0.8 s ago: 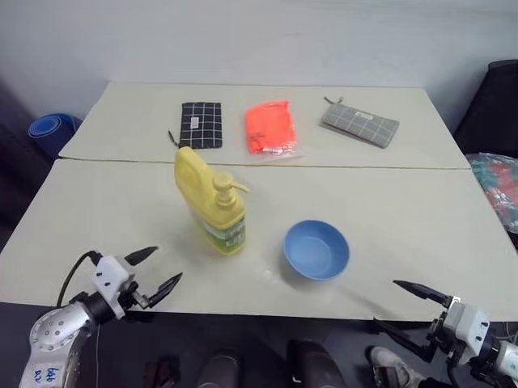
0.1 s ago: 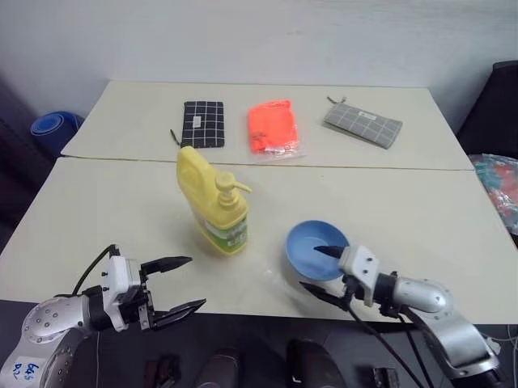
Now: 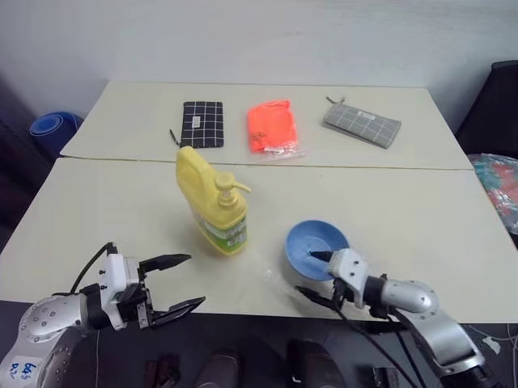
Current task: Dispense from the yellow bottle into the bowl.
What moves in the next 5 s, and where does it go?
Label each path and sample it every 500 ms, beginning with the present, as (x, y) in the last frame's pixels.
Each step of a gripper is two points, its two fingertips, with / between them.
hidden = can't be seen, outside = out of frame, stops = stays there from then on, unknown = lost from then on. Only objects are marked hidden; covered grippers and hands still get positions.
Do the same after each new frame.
blue bowl: (316, 250) (316, 238) (299, 214) (267, 194) (269, 207) (276, 221) (273, 223) (267, 222) (261, 218) (298, 219) (329, 222)
yellow pump bottle: (213, 205) (213, 205) (213, 205) (208, 205) (207, 204) (207, 204) (207, 204) (207, 204) (207, 204) (204, 205) (202, 206)
left gripper: (192, 256)/(206, 297) (181, 231)/(194, 275) (212, 165)/(217, 181) (231, 151)/(233, 155) (235, 156)/(237, 161) (231, 161)/(233, 165) (233, 165)/(234, 169) (237, 169)/(238, 173) (238, 170)/(239, 174) (181, 178)/(182, 181) (134, 208)/(136, 211)
right gripper: (310, 253)/(295, 286) (307, 256)/(297, 263) (301, 236)/(294, 248) (277, 217)/(271, 233) (279, 229)/(274, 246) (287, 244)/(283, 262) (284, 248)/(281, 265) (278, 250)/(276, 266) (271, 247)/(270, 262) (305, 241)/(299, 255) (333, 239)/(324, 251)

